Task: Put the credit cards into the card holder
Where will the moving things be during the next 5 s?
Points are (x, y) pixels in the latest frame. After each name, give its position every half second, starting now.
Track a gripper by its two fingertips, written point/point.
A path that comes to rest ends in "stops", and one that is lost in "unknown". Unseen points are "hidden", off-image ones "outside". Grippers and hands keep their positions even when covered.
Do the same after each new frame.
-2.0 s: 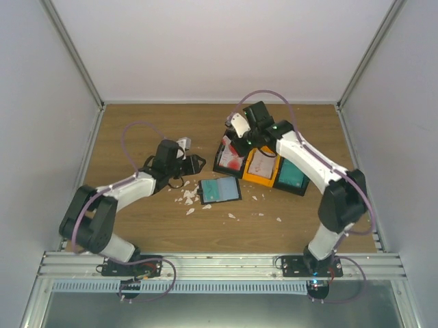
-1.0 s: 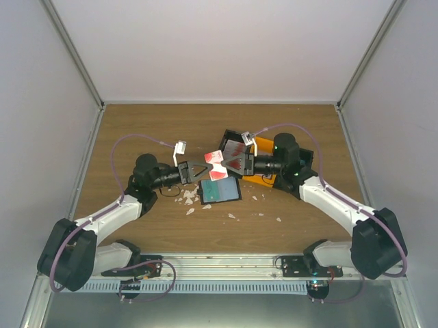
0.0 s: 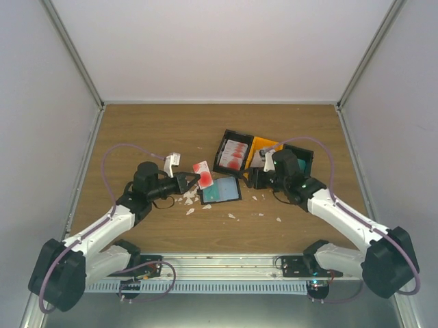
red and white credit card: (203, 175) (200, 185) (202, 188) (203, 188) (203, 192) (202, 194) (203, 193) (201, 193) (202, 198) (203, 194) (206, 197)
black card holder with clear sleeves: (220, 190) (220, 190) (220, 190) (219, 190) (214, 193) (211, 195) stops
robot's left gripper: (199, 176)/(199, 176) (196, 186)/(196, 186) (197, 190)/(198, 190) (200, 188)/(201, 187) (201, 191)/(201, 191) (199, 195)/(200, 195) (200, 194)/(200, 194) (198, 193)/(198, 193) (198, 197)/(198, 197) (200, 193)/(200, 193) (203, 197)/(203, 197)
robot's right gripper: (240, 174)/(254, 173) (239, 189)/(256, 189) (234, 184)/(249, 185) (226, 179)/(241, 179) (221, 183)/(231, 182) (222, 191)/(234, 190) (226, 193)/(239, 191) (226, 193)/(236, 191) (222, 196)/(232, 195) (224, 196)/(232, 194) (225, 195)/(231, 194)

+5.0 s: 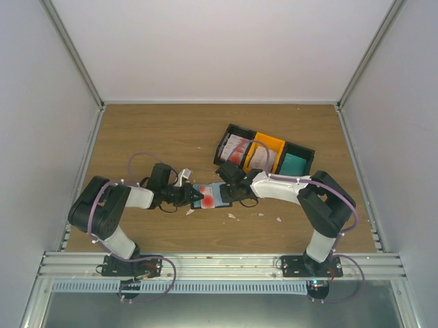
robot's left gripper: (203, 197)/(203, 197) (203, 193)/(204, 193) (203, 193)/(204, 193) (204, 193)/(204, 193) (202, 190)/(202, 190) (204, 192)/(204, 192) (207, 195)/(207, 195) (209, 198)/(211, 197) (209, 203)/(216, 202) (204, 205)/(215, 204) (202, 203)/(211, 202)
robot's right gripper: (225, 195)/(231, 194) (225, 195)/(231, 195) (225, 195)/(231, 195) (225, 196)/(231, 195) (224, 195)/(230, 195) (223, 196)/(230, 195) (219, 196)/(229, 195) stops

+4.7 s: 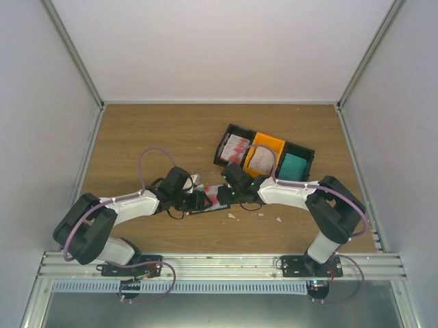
red and white credit card: (213, 196) (213, 196) (214, 196) (214, 197) (214, 196) (214, 196) (213, 196) (211, 196) (206, 198) (202, 200) (202, 200)
robot's left gripper: (201, 205)/(212, 204) (203, 199)/(212, 198) (208, 201)/(214, 201) (209, 202)/(213, 201) (208, 202)/(210, 202) (209, 202)/(210, 202) (207, 200)/(211, 200) (193, 188)/(200, 187) (185, 188)/(195, 186) (190, 188)/(202, 188) (199, 179)/(211, 176)
robot's right gripper: (218, 197)/(230, 196) (215, 196)/(228, 194) (215, 198)/(228, 197) (217, 193)/(229, 192) (218, 193)/(226, 193) (217, 198)/(223, 197) (213, 198)/(219, 198) (202, 202)/(211, 200) (202, 190)/(214, 187) (233, 144)/(244, 140) (232, 145)/(239, 139)

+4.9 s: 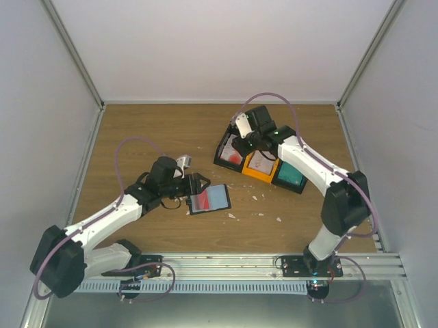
red and white credit card: (231, 156) (231, 156) (231, 157) (231, 158) (231, 159) (231, 158) (230, 158) (230, 159) (231, 156) (231, 148) (230, 143)
robot's left gripper: (197, 184)/(209, 181) (201, 167)/(214, 163) (206, 164)/(217, 161) (210, 164)/(218, 162) (211, 163)/(219, 161) (212, 163)/(218, 162) (206, 162)/(214, 160) (201, 162)/(209, 160) (199, 160)/(208, 158) (206, 161)/(217, 159) (218, 153)/(229, 152)
robot's right gripper: (233, 145)/(241, 140) (228, 150)/(234, 143) (228, 157)/(232, 151) (228, 157)/(231, 154) (226, 159)/(230, 156) (226, 167)/(231, 163) (224, 167)/(229, 163) (225, 163)/(226, 163) (228, 148)/(228, 148) (229, 146)/(229, 146) (232, 133)/(233, 133)

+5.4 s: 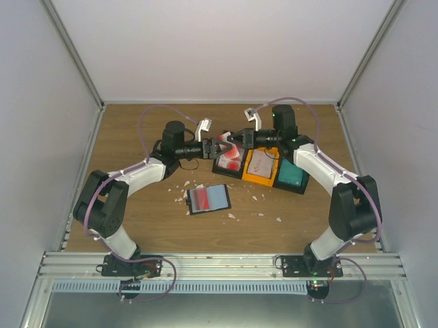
red and white credit card: (229, 146) (230, 146) (231, 146) (232, 146) (231, 146) (229, 144) (230, 145) (230, 144) (232, 140) (227, 139) (219, 143)
red and white credit card: hidden hidden hidden hidden hidden hidden hidden hidden (233, 139) (235, 133) (240, 124)
robot's left gripper: (226, 147)/(231, 147) (230, 146)/(231, 146) (229, 145)/(229, 145) (230, 146)/(230, 146) (230, 147)/(230, 147) (227, 144)/(227, 144) (228, 145)/(228, 145) (227, 146)/(228, 146) (229, 140)/(229, 140) (227, 133)/(227, 133) (219, 137)/(219, 137)
robot's right gripper: (228, 138)/(229, 138) (235, 135)/(237, 135) (242, 140)/(244, 138) (242, 144)/(243, 141) (240, 147)/(242, 145) (243, 140)/(247, 136) (239, 145)/(241, 142) (238, 146)/(240, 144) (235, 146)/(235, 144) (234, 138)/(234, 138) (243, 127)/(243, 128)

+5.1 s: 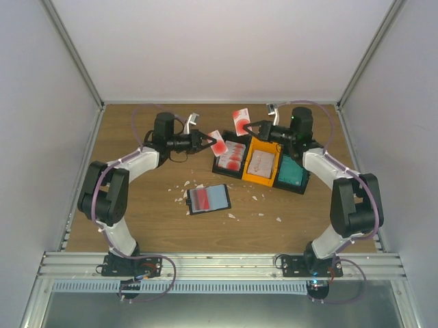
red and white credit card: (217, 143) (202, 150) (199, 152) (200, 158) (205, 171) (208, 177) (206, 178) (201, 187) (201, 195) (204, 197) (205, 199)
red and white credit card: (242, 122) (232, 147) (229, 160) stops
robot's left gripper: (215, 141)/(216, 141) (199, 147)/(199, 147) (197, 151)/(197, 151) (197, 153)/(197, 153) (205, 175)/(205, 175) (206, 177)/(207, 177) (205, 182)/(205, 182) (198, 194)/(198, 194) (200, 202)/(200, 202) (202, 203)/(202, 203) (203, 206)/(203, 205)
robot's right gripper: (244, 127)/(244, 127) (233, 155)/(233, 155) (230, 160)/(231, 159) (229, 157)/(239, 152) (221, 173)/(229, 169) (210, 182)/(210, 182) (210, 178)/(210, 178) (218, 182)/(228, 182) (219, 199)/(232, 195) (220, 197)/(229, 194) (221, 197)/(228, 194)

